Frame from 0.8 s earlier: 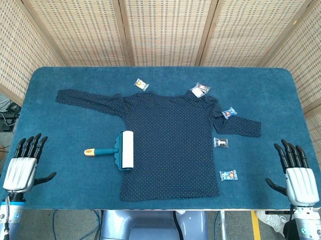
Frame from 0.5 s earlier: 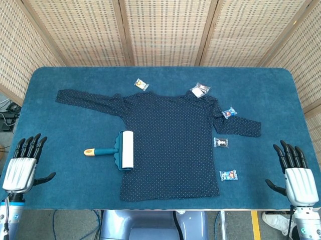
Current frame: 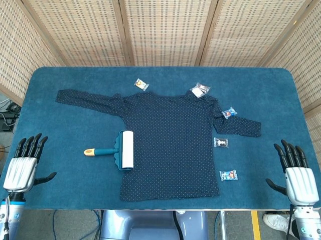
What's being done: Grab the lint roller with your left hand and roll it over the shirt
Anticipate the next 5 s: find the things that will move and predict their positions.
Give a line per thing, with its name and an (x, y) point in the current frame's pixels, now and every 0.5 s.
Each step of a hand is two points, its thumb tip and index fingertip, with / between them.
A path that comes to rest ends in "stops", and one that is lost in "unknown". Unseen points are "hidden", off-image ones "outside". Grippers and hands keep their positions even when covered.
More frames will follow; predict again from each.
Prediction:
teal lint roller: (117, 151) (117, 151) (117, 151) (117, 151) (117, 151) (117, 151) (117, 151) (117, 151) (118, 149) (117, 147) (114, 142)
left robot hand: (56, 173)/(48, 136) (57, 173)/(48, 137) (62, 166)/(57, 134) (71, 160)/(69, 143) (80, 155)/(78, 140) (87, 154)/(86, 141) (94, 156)/(93, 143) (99, 157)/(99, 144) (102, 157)/(103, 147) (103, 154)/(102, 146) (99, 148)/(100, 141)

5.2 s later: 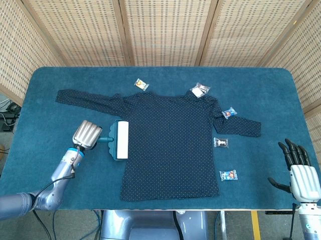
teal lint roller: (112, 140) (122, 137) (131, 138) (145, 141) (160, 143) (149, 143) (128, 143) (139, 144) (156, 146) (149, 145) (128, 140)
left robot hand: (96, 145)/(98, 139) (107, 142)/(109, 136) (115, 142)/(119, 136) (132, 144)/(136, 138) (149, 145)/(152, 140) (138, 145)/(143, 140) (117, 145)/(121, 140) (128, 147)/(133, 141) (146, 149)/(150, 143) (138, 148)/(143, 142) (113, 145)/(117, 137)
right robot hand: (268, 178)/(278, 143) (269, 178)/(279, 142) (269, 177)/(279, 142) (270, 176)/(281, 141) (272, 175)/(284, 140) (271, 176)/(283, 142) (268, 177)/(279, 142) (270, 176)/(281, 141) (272, 175)/(285, 140) (272, 175)/(284, 140) (270, 176)/(281, 141)

